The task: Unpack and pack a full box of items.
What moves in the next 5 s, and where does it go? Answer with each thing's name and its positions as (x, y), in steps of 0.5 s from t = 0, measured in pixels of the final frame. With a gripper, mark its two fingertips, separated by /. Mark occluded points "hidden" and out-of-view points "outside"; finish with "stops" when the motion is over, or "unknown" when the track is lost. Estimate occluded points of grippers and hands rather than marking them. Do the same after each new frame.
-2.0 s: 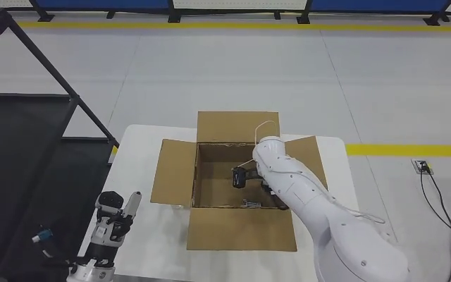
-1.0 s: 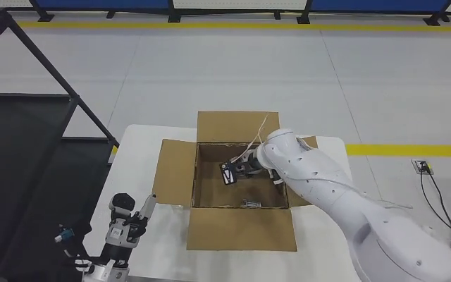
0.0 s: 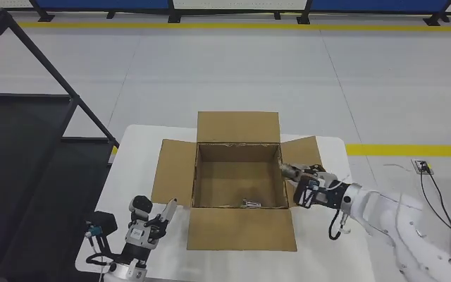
hollow metal cylinder: (290, 172) (352, 188) (346, 191) (345, 192) (344, 192) (342, 191) (340, 190) (338, 191) (337, 196) stops
robot's left gripper: (140, 198)/(177, 201) (154, 201)/(194, 207) stops
robot's right gripper: (288, 176)/(292, 166) (348, 191)/(357, 183) (342, 195)/(350, 188) (342, 195)/(350, 188) (342, 195)/(350, 188) (340, 198)/(347, 191) (334, 192)/(341, 187) (343, 197)/(350, 192) (336, 202)/(342, 197) (328, 204)/(344, 191) (344, 191)/(379, 172)

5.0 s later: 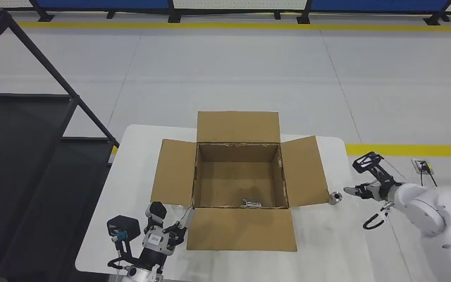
robot's left gripper: (155, 203)/(195, 209) (152, 203)/(191, 208) (110, 216)/(138, 211) stops
robot's right gripper: (344, 191)/(379, 172) (319, 204)/(363, 165) (262, 174)/(303, 140) (258, 180)/(295, 145) (228, 167)/(261, 141) (236, 191)/(260, 162) (241, 198)/(262, 167) (251, 212)/(267, 180) (245, 208)/(265, 178) (240, 204)/(261, 175) (254, 211)/(273, 180)

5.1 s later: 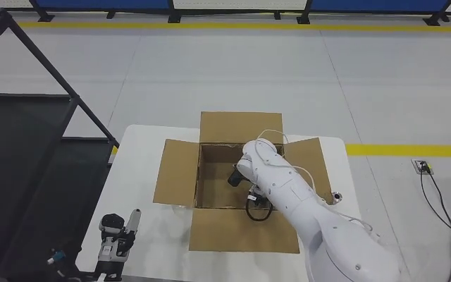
open cardboard box: (242, 180) (244, 180) (244, 180) (244, 180) (246, 180) (247, 181) (248, 183) (248, 183) (248, 183) (250, 188) (250, 189)
round flanged metal part: hidden hidden hidden hidden hidden hidden hidden (262, 208) (256, 209) (253, 214) (253, 217)
robot's right gripper: (257, 213)/(275, 181) (258, 209)/(274, 183) (264, 206)/(273, 192) (254, 213)/(275, 184) (261, 216)/(278, 184) (267, 213)/(279, 196) (266, 202)/(271, 194) (261, 192)/(261, 192) (256, 191)/(256, 190) (248, 212)/(254, 181) (248, 221)/(254, 184)

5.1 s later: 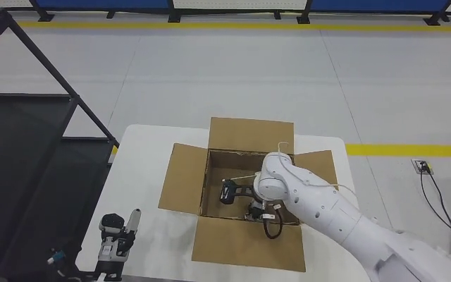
round flanged metal part: (253, 218) (254, 223) (253, 223) (250, 220) (246, 216) (245, 216) (245, 216) (245, 216) (246, 216) (248, 215) (248, 206)
robot's right gripper: (249, 226)/(256, 188) (256, 229)/(264, 192) (255, 228)/(264, 191) (253, 221)/(265, 186) (248, 214)/(262, 179) (245, 220)/(261, 186) (234, 222)/(252, 189) (236, 223)/(256, 190) (238, 227)/(258, 195) (243, 221)/(256, 203) (241, 208)/(246, 199)

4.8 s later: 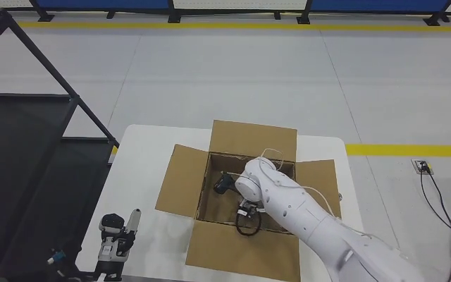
round flanged metal part: (249, 209) (246, 202) (256, 202) (310, 202) (377, 212) (369, 221) (355, 219) (350, 217) (348, 219) (347, 222) (346, 224)
robot's right gripper: (243, 211)/(249, 203) (241, 207)/(245, 198) (248, 203)/(254, 193) (266, 193)/(273, 181) (366, 214)/(372, 205) (359, 223)/(365, 216) (341, 220)/(347, 214) (340, 216)/(347, 211) (335, 225)/(354, 209) (342, 230)/(359, 210) (318, 233)/(327, 219)

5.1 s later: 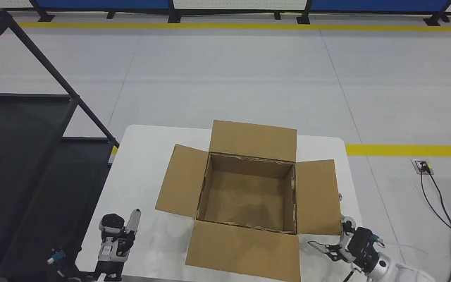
open cardboard box: (249, 195) (246, 189) (239, 188) (232, 187) stops
robot's left gripper: (110, 216)/(139, 211) (110, 216)/(139, 211) (110, 216)/(139, 211) (110, 216)/(139, 211) (110, 216)/(139, 211) (108, 217)/(136, 211) (86, 235)/(103, 218) (81, 234)/(100, 215) (89, 232)/(113, 217) stops
robot's right gripper: (308, 245)/(331, 210) (299, 218)/(301, 216) (286, 224)/(287, 223) (276, 221)/(276, 220) (287, 212)/(289, 209) (305, 191)/(330, 172) (315, 178)/(345, 161) (313, 191)/(338, 170) (331, 226)/(365, 205) (333, 226)/(369, 216) (327, 230)/(364, 219)

